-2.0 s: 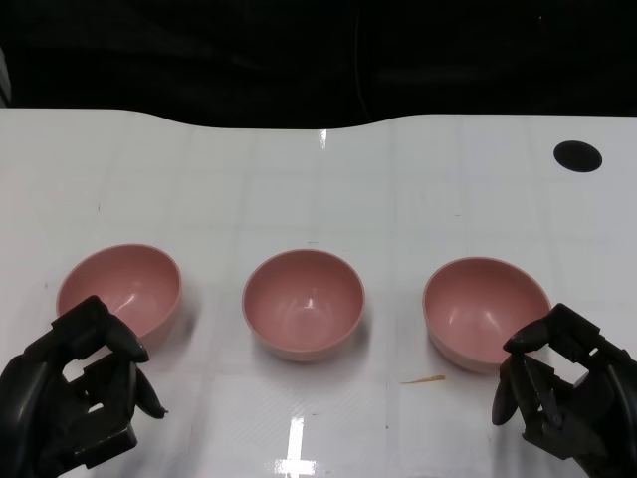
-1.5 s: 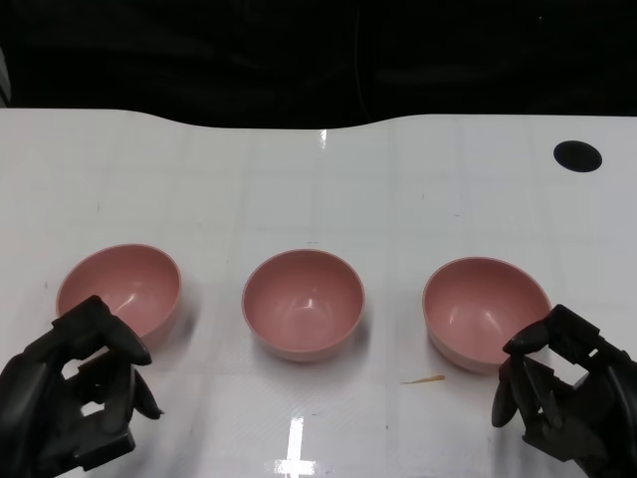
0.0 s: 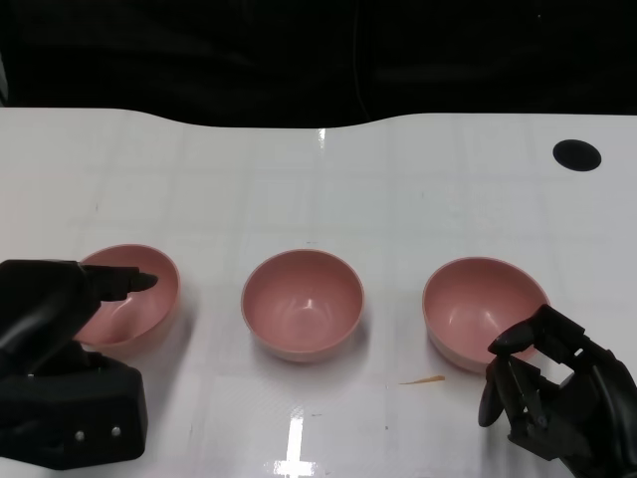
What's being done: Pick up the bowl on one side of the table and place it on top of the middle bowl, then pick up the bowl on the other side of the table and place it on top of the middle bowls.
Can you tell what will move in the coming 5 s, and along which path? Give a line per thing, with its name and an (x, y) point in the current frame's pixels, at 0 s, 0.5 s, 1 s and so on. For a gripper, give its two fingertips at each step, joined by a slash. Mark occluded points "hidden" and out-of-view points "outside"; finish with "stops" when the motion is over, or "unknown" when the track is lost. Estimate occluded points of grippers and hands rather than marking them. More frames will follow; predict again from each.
pink bowl: (119, 299) (119, 294) (118, 288) (144, 263) (190, 227) (250, 233) (320, 267) (313, 273) (306, 280) (302, 284) (299, 288)
left gripper: (124, 370)/(156, 280) (124, 366)/(157, 293) (127, 356)/(158, 302) (150, 326)/(176, 282) (181, 296)/(204, 256) (224, 301)/(257, 271) (277, 331)/(327, 313) (272, 336)/(320, 317) (267, 341)/(313, 322) (266, 345)/(314, 324) (265, 350)/(315, 326)
right gripper: (498, 357)/(489, 350) (496, 357)/(487, 350) (495, 357)/(486, 349) (495, 358)/(486, 349) (494, 360)/(484, 351) (489, 362)/(479, 353) (482, 363)/(471, 356) (482, 367)/(471, 358) stops

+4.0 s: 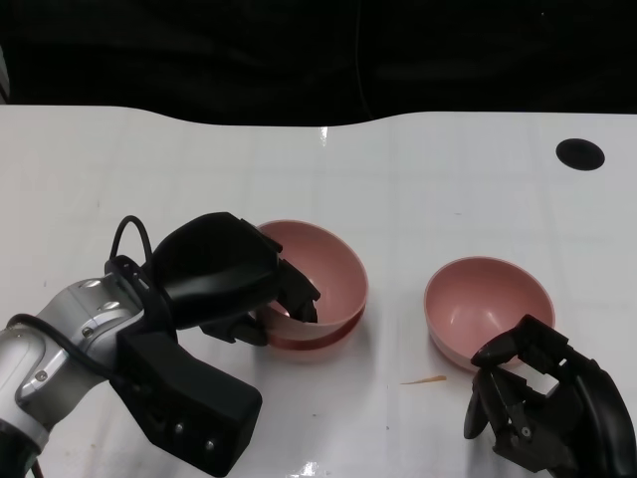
pink bowl: (306, 280) (302, 284) (299, 288) (298, 292) (305, 292) (310, 289) (310, 289) (301, 300) stops
left gripper: (267, 341)/(313, 322) (266, 345)/(314, 324) (265, 350)/(315, 326) (266, 354)/(316, 328) (273, 354)/(321, 331) (277, 349)/(325, 329) (283, 351)/(329, 320) (301, 361)/(348, 283) (303, 366)/(347, 279) (299, 386)/(342, 277) (297, 396)/(338, 279)

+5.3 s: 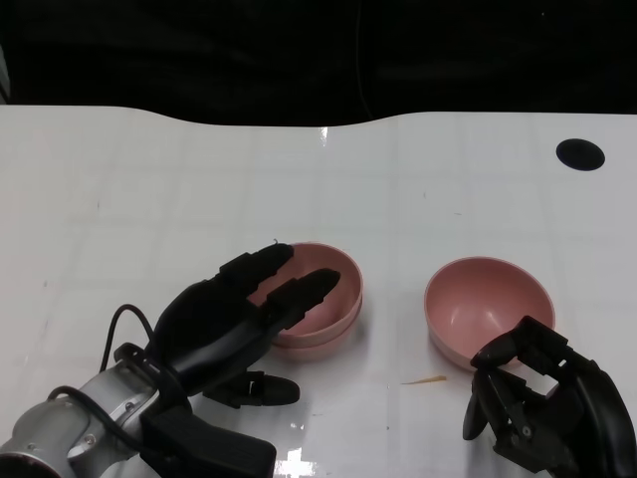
pink bowl: (489, 315) (489, 315) (489, 315) (488, 315) (485, 314) (489, 306) (476, 281) (427, 186) (320, 198) (295, 238) (294, 267)
left gripper: (300, 393)/(339, 274) (291, 333)/(316, 260) (185, 378)/(205, 365) (155, 395)/(173, 398) (154, 396)/(172, 399) (154, 390)/(174, 394) (157, 390)/(177, 395) (160, 392)/(181, 397) (167, 391)/(188, 395) (173, 393)/(193, 397) (177, 394)/(197, 399)
right gripper: (481, 370)/(472, 362) (483, 371)/(474, 363) (491, 375)/(465, 334) (487, 381)/(453, 303) (481, 383)/(444, 288) (476, 380)/(442, 301) (459, 351)/(442, 307) (423, 263)/(416, 223) (346, 276)/(329, 241) (328, 311)/(308, 277) (328, 335)/(308, 301)

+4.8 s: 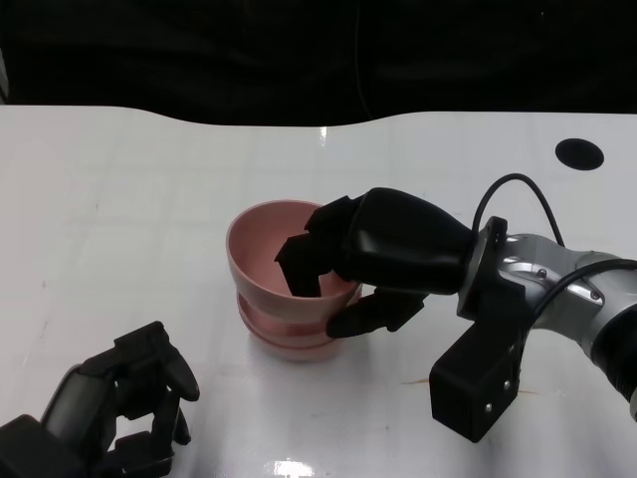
pink bowl: (300, 295) (299, 295) (298, 295) (299, 291) (299, 287) (298, 279) (297, 277) (296, 277) (288, 277) stops
pink bowl: (301, 305) (300, 305) (299, 305) (299, 301) (299, 297) (299, 289) (298, 288) (297, 288) (289, 288) stops
pink bowl: (294, 262) (296, 275) (298, 288) (300, 282) (302, 277) (298, 270) (295, 268) (295, 268) stops
left gripper: (176, 394)/(196, 399) (178, 394)/(198, 399) (179, 394)/(199, 399) (181, 395)/(201, 400) (183, 395)/(203, 400) (184, 395)/(205, 400) (185, 395)/(205, 400) (186, 395)/(206, 400) (174, 385)/(194, 388) (163, 380)/(181, 379) (158, 382)/(172, 379)
right gripper: (327, 331)/(308, 296) (329, 342)/(309, 308) (331, 353)/(310, 321) (333, 346)/(310, 315) (335, 340)/(311, 309) (340, 348)/(283, 292) (348, 355)/(268, 278) (374, 342)/(291, 250) (456, 328)/(404, 281) (506, 328)/(479, 318) (515, 335)/(494, 326)

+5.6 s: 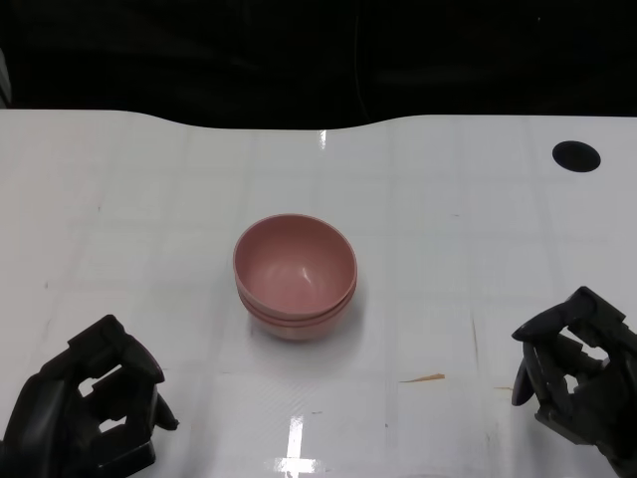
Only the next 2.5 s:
left gripper: (152, 384)/(162, 379) (145, 376)/(163, 389) (137, 367)/(164, 399) (129, 358)/(164, 409) stops
right gripper: (527, 344)/(513, 336) (529, 338)/(514, 339) (532, 332)/(516, 342) (535, 326)/(518, 346) stops

